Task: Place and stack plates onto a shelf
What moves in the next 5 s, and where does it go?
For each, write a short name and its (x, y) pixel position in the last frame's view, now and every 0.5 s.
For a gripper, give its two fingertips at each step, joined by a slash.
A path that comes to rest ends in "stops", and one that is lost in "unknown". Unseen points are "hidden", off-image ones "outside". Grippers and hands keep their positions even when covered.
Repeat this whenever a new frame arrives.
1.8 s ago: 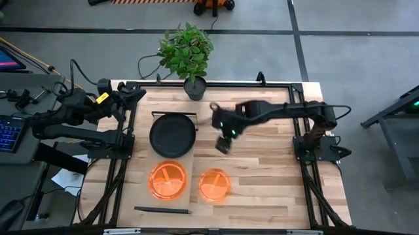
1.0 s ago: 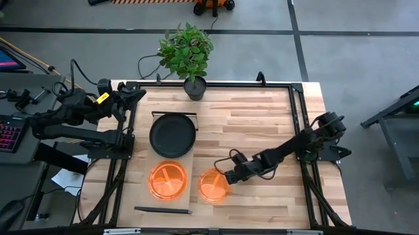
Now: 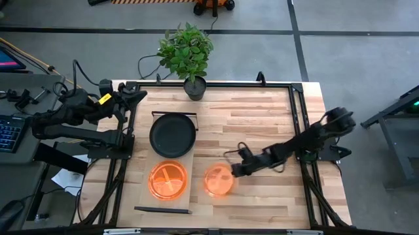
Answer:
translucent orange plate: (219, 180) (214, 170) (187, 174) (168, 177) stops
robot's left gripper: (146, 93)/(146, 93) (147, 93)/(147, 93) (147, 93)/(147, 93) (147, 93)/(147, 93) (147, 94)/(147, 94) (147, 94)/(147, 94) (147, 94)/(147, 94) (148, 95)/(148, 95) (150, 100)/(150, 100) (159, 112)/(159, 112) (153, 117)/(153, 117)
robot's right gripper: (231, 174)/(231, 174) (233, 162)/(233, 162) (201, 162)/(201, 162) (183, 168)/(183, 168) (182, 169)/(182, 169) (178, 170)/(182, 166) (199, 166)/(202, 159) (240, 159)/(244, 153) (237, 137)/(238, 133) (237, 120)/(237, 119) (237, 123)/(237, 123)

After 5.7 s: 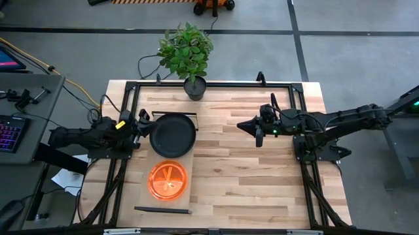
robot's right gripper: (237, 125)/(237, 125) (238, 129)/(238, 129) (239, 131)/(239, 131) (253, 134)/(253, 134) (259, 130)/(259, 130) (266, 133)/(266, 133) (265, 135)/(265, 135) stops

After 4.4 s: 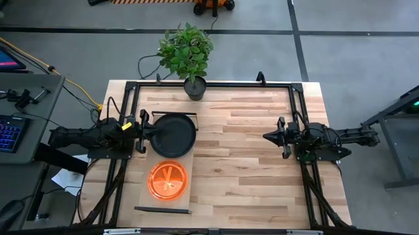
black computer mouse: (10, 213) (10, 213) (10, 213) (10, 213) (10, 213) (10, 213) (9, 212) (3, 210) stops

